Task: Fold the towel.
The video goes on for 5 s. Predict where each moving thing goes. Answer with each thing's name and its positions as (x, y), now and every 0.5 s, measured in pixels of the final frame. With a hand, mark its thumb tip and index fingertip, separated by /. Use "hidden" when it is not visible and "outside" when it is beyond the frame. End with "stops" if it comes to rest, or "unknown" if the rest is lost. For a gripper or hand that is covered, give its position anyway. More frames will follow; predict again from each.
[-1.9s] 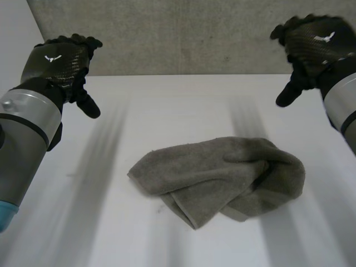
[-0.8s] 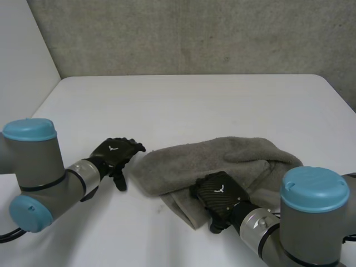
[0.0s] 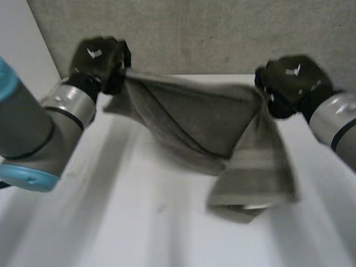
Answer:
grey towel: (217, 138) (205, 164) (202, 170) (200, 162) (187, 110) (182, 119) (183, 126) (183, 130) (185, 153) (191, 158) (192, 143)
left robot hand: (122, 78)/(128, 67) (119, 144)/(127, 130) (117, 162)/(125, 147) (118, 145)/(123, 131) (106, 107)/(110, 96) (108, 139)/(113, 130) (99, 155)/(105, 145) (89, 159)/(95, 149) (69, 177)/(78, 163) (69, 157)/(80, 141) (99, 115)/(106, 98)
right robot hand: (267, 106)/(258, 89) (254, 143)/(236, 114) (274, 171)/(265, 132) (250, 142)/(247, 127) (258, 107)/(253, 94) (258, 146)/(251, 134) (272, 156)/(267, 146) (282, 155)/(276, 147) (297, 177)/(284, 164) (299, 157)/(284, 143) (279, 122)/(271, 106)

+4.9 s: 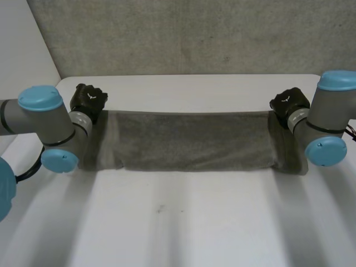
grey towel: (192, 142) (192, 147) (219, 153) (232, 157) (196, 157) (196, 157) (196, 157) (209, 159) (208, 166) (199, 169) (199, 169)
left robot hand: (100, 114)/(106, 103) (96, 120)/(110, 81) (95, 136)/(103, 89) (95, 148)/(98, 94) (102, 144)/(105, 88) (141, 151)/(150, 100) (155, 175)/(168, 126) (147, 159)/(160, 102) (133, 144)/(143, 82) (159, 162)/(166, 106) (172, 180)/(179, 127)
right robot hand: (278, 118)/(272, 107) (284, 140)/(268, 102) (323, 142)/(314, 113) (314, 148)/(308, 127) (167, 167)/(154, 144) (238, 169)/(223, 127) (255, 181)/(246, 156) (268, 166)/(265, 150) (223, 187)/(206, 163) (206, 183)/(186, 144) (227, 169)/(210, 125)

